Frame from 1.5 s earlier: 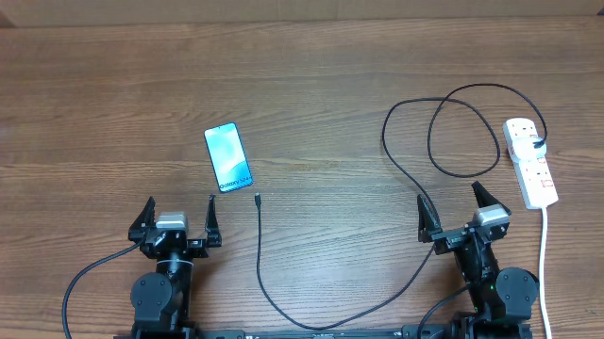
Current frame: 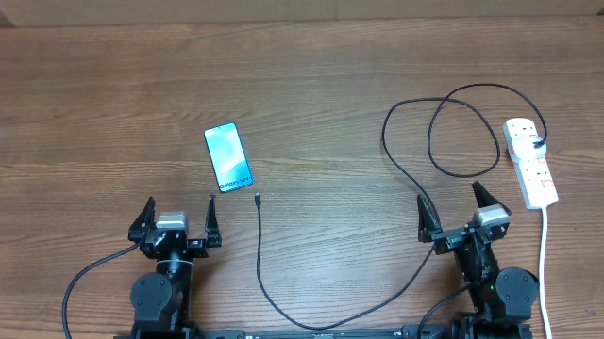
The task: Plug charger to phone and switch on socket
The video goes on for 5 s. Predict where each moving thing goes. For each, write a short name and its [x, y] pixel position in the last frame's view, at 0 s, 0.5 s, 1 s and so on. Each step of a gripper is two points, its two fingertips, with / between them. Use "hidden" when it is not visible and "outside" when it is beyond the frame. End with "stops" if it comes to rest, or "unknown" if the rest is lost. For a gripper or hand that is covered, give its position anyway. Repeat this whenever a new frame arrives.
robot's left gripper: [156, 198]/[208, 198] [154, 196]/[206, 195] [141, 180]/[205, 188] [64, 190]/[162, 201] [45, 99]/[149, 118] [134, 69]/[204, 84] [174, 76]/[231, 84] [202, 83]/[218, 84] [211, 91]/[211, 91] [227, 114]/[227, 114] [257, 141]/[258, 141]
robot's right gripper: [422, 196]/[472, 184] [422, 196]/[472, 184] [435, 189]/[489, 175] [485, 218]/[572, 197] [514, 186]/outside [508, 128]/[594, 105] [446, 109]/[500, 94] [430, 115]/[475, 105] [424, 113]/[466, 106] [422, 115]/[464, 109] [418, 120]/[458, 118]

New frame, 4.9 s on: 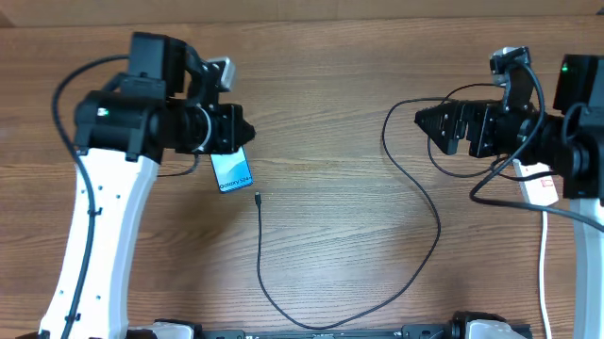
robot's left gripper: [251, 135]/[251, 135] [270, 158]/[271, 158] [285, 169]/[286, 169] [266, 163]/[275, 162] [229, 156]/[250, 151] [198, 154]/[242, 140] [199, 154]/[242, 141] [200, 153]/[242, 143] [207, 165]/[245, 156] [213, 163]/[239, 157] [218, 164]/[244, 158]
robot's right gripper: [420, 119]/[461, 115] [414, 122]/[452, 124] [407, 127]/[443, 135] [398, 132]/[436, 145] [345, 141]/[388, 146] [287, 164]/[331, 161] [270, 196]/[312, 189] [262, 187]/[303, 180] stops

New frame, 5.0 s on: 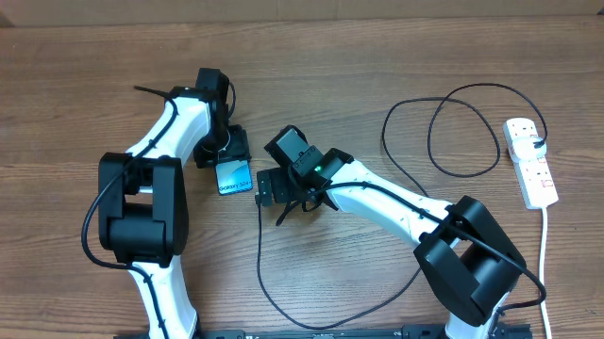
blue-screen smartphone: [230, 160] [236, 152] [244, 145] [266, 143] [280, 146] [283, 144] [285, 143] [284, 140] [294, 128] [296, 119] [293, 110]
robot's left gripper: [217, 164]/[243, 158] [219, 151]/[246, 146] [233, 150]/[259, 143] [256, 149]/[279, 137] [271, 151]/[293, 140] [275, 149]/[297, 139] [274, 147]/[297, 137] [267, 148]/[303, 133] [266, 137]/[294, 118] [282, 108]/[292, 91] [294, 102]/[297, 89]
robot's right gripper: [264, 189]/[305, 182] [278, 184]/[317, 182] [299, 174]/[335, 179] [279, 164]/[306, 175] [278, 155]/[298, 167] [276, 157]/[287, 164] [286, 158]/[286, 158] [286, 156]/[286, 156] [295, 148]/[295, 148] [297, 136]/[297, 136] [296, 123]/[296, 123]

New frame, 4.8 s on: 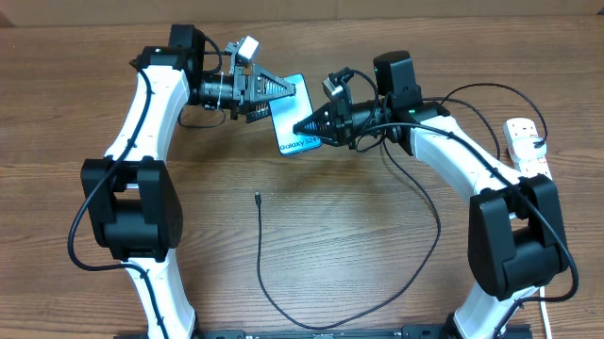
blue-screen smartphone: [293, 115] [293, 99] [293, 95] [293, 93] [295, 92] [296, 91] [291, 122] [296, 143] [306, 148] stops
robot's left gripper: [288, 104]/[293, 90] [301, 101]/[302, 92] [302, 97]/[302, 93] [303, 92]/[304, 88] [305, 90]/[305, 86] [306, 86]/[306, 86] [298, 126]/[298, 126] [301, 139]/[302, 139] [319, 148]/[319, 148] [316, 148]/[316, 148] [315, 148]/[319, 139]
robot's right gripper: [297, 132]/[297, 132] [295, 119]/[295, 119] [295, 118]/[295, 118] [295, 115]/[295, 115] [296, 116]/[296, 116] [288, 116]/[296, 134] [294, 112]/[306, 138] [328, 112]/[345, 139] [353, 123]/[380, 150] [362, 123]/[392, 148] [362, 123]/[392, 148]

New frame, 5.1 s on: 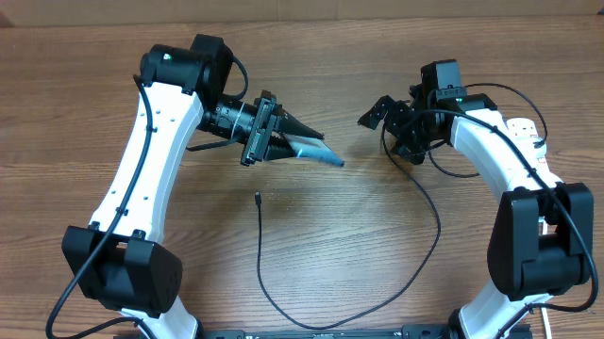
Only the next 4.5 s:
blue-screen smartphone: [310, 149] [313, 151] [337, 160] [354, 164] [357, 161] [329, 167] [302, 173] [275, 156] [312, 143] [293, 136]
robot's left gripper: [315, 149]/[319, 139] [312, 155]/[312, 155] [342, 172]/[342, 172] [355, 170]/[355, 170] [352, 170]/[352, 169] [349, 177]/[349, 177] [334, 171]/[335, 171] [276, 164]/[276, 164] [295, 154]/[296, 154] [276, 140]/[276, 140]
robot's right gripper: [362, 123]/[392, 148] [362, 123]/[392, 148] [362, 123]/[392, 148] [362, 123]/[392, 148] [362, 123]/[392, 148] [362, 123]/[392, 148] [362, 123]/[392, 148] [362, 123]/[392, 148] [355, 112]/[376, 130] [346, 110]/[343, 118]

